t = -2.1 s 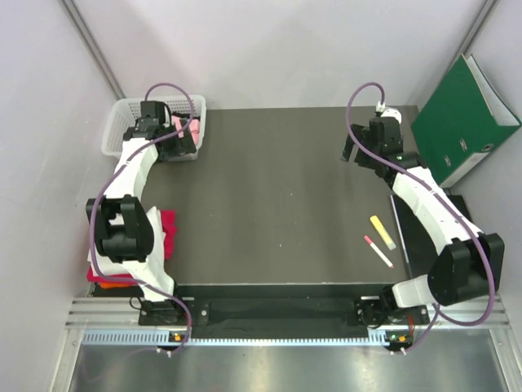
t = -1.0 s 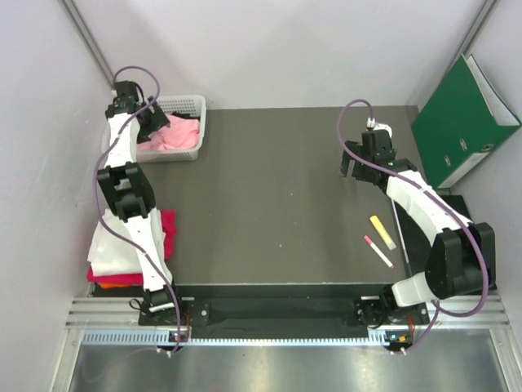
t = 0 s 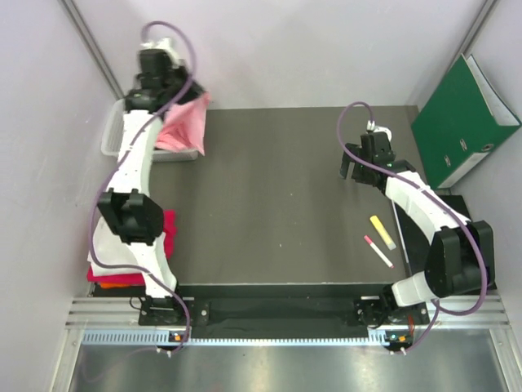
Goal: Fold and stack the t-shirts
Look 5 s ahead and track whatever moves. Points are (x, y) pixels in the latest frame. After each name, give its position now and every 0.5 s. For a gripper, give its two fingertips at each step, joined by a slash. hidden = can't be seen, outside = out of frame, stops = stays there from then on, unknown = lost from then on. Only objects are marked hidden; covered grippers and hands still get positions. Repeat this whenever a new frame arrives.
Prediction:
pink t-shirt: (181, 124) (298, 163) (309, 191) (295, 198) (292, 198) (289, 195) (286, 164) (333, 162) (377, 173) (333, 167) (266, 185)
robot's left gripper: (205, 90)/(205, 90) (303, 97)/(303, 97) (271, 152)/(271, 152) (232, 169)/(232, 169) (230, 167)/(230, 167) (226, 161)/(226, 161) (220, 137)/(220, 137) (226, 111)/(248, 104) (201, 120)/(225, 112) (181, 124)/(206, 115) (158, 135)/(184, 123)
robot's right gripper: (344, 173)/(372, 178) (354, 171)/(381, 180) (355, 172)/(382, 181) (300, 208)/(325, 196) (288, 240)/(308, 223) (293, 222)/(293, 222) (341, 155)/(341, 155) (408, 119)/(408, 119) (442, 45)/(442, 45) (306, 67)/(306, 67) (196, 171)/(219, 147)

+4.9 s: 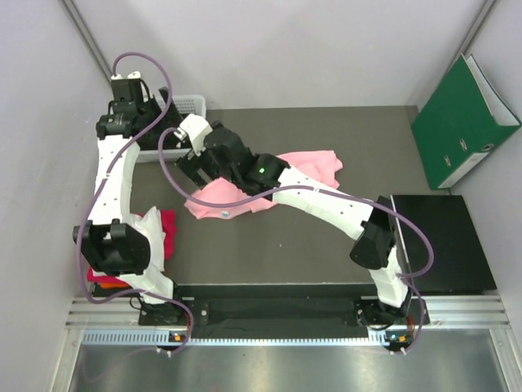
pink t-shirt: (266, 185) (266, 185) (266, 185) (266, 185) (256, 180) (252, 180) stops
robot's left gripper: (157, 133)/(184, 120) (202, 162)/(226, 153) (227, 185)/(252, 183) (226, 193)/(226, 193) (201, 156)/(201, 156) (191, 150)/(191, 150) (193, 154)/(193, 154) (194, 155)/(194, 155) (193, 155)/(193, 155) (194, 161)/(194, 161) (195, 161)/(195, 161)
robot's right gripper: (193, 168)/(215, 144) (311, 124)/(338, 124) (321, 164)/(342, 172) (319, 165)/(339, 175) (320, 162)/(337, 172) (315, 168)/(328, 177) (313, 172)/(322, 179) (311, 173)/(311, 173) (317, 139)/(317, 139) (312, 172)/(312, 172) (310, 195)/(314, 198)

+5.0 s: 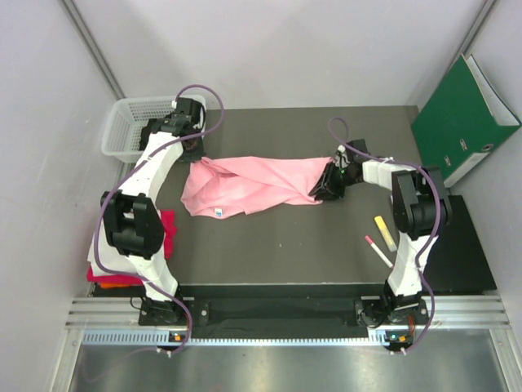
pink t-shirt: (251, 184) (251, 184) (253, 184) (254, 183) (254, 183) (254, 183) (254, 184) (254, 181) (260, 166) (282, 147) (283, 182)
robot's left gripper: (195, 161)/(195, 161) (197, 163)/(197, 163) (197, 164)/(197, 164) (198, 164)/(198, 164) (199, 167)/(199, 167) (199, 167)/(199, 167) (198, 166)/(198, 166) (197, 165)/(197, 165) (182, 132)/(182, 132) (159, 106)/(159, 106) (133, 114)/(133, 114)
robot's right gripper: (310, 195)/(314, 198) (314, 186)/(315, 187) (313, 174)/(313, 174) (313, 145)/(332, 154) (317, 168)/(333, 177) (311, 182)/(316, 185) (313, 165)/(313, 166) (310, 171)/(310, 171) (336, 111)/(336, 111) (379, 104)/(379, 104) (417, 131)/(417, 131)

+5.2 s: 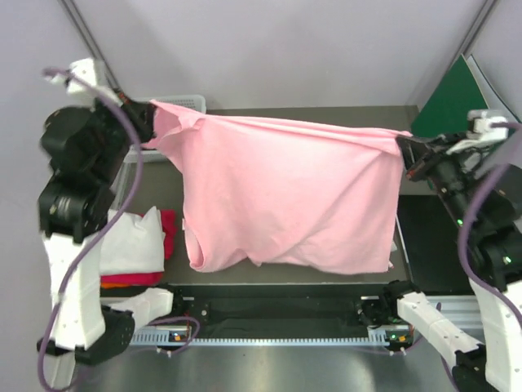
pink t-shirt: (284, 192) (272, 203) (282, 194) (283, 196) (284, 204) (285, 209) stops
robot's left gripper: (154, 102)/(154, 102) (222, 120)/(222, 120) (228, 120)/(228, 120) (218, 138)/(218, 138) (222, 162)/(222, 162) (219, 176)/(219, 176) (207, 179)/(233, 187) (201, 162)/(226, 162) (210, 159)/(231, 157) (223, 161)/(223, 161) (219, 160)/(219, 160)
robot's right gripper: (402, 133)/(402, 133) (348, 151)/(348, 151) (353, 132)/(353, 132) (348, 144)/(348, 144) (348, 173)/(348, 173) (354, 192)/(354, 192) (347, 196)/(372, 202) (356, 166)/(379, 173) (352, 178)/(365, 184) (353, 185)/(353, 185) (360, 160)/(361, 160)

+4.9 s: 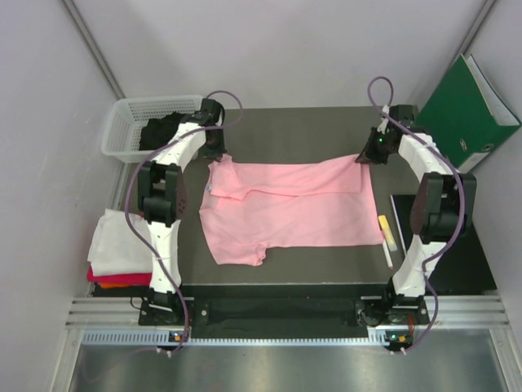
robot's right gripper: (358, 162)/(358, 162) (359, 151)/(367, 156) (357, 166)/(366, 173) (355, 163)/(369, 172) (357, 153)/(369, 161) (363, 153)/(363, 153) (360, 156)/(371, 163) (363, 176)/(371, 182) (363, 181)/(366, 184) (366, 168)/(367, 168) (368, 167)/(369, 167)

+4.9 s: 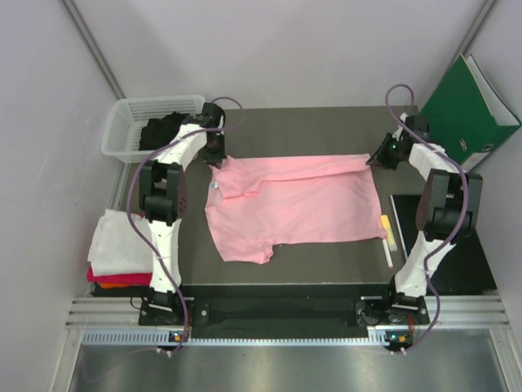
robot's left gripper: (219, 167)/(219, 167) (204, 169)/(229, 167) (220, 193)/(234, 188) (228, 198)/(239, 193) (232, 181)/(232, 181) (226, 199)/(226, 199) (213, 207)/(239, 201) (222, 228)/(249, 226) (241, 240)/(268, 250) (253, 248)/(270, 258) (266, 252)/(266, 252)
robot's right gripper: (368, 163)/(369, 163) (369, 167)/(370, 167) (369, 166)/(370, 167) (368, 166)/(370, 166) (368, 165)/(370, 166) (367, 165)/(370, 167) (366, 161)/(387, 173) (369, 192)/(390, 203) (363, 221)/(381, 235) (356, 222)/(368, 239) (374, 226)/(386, 243)

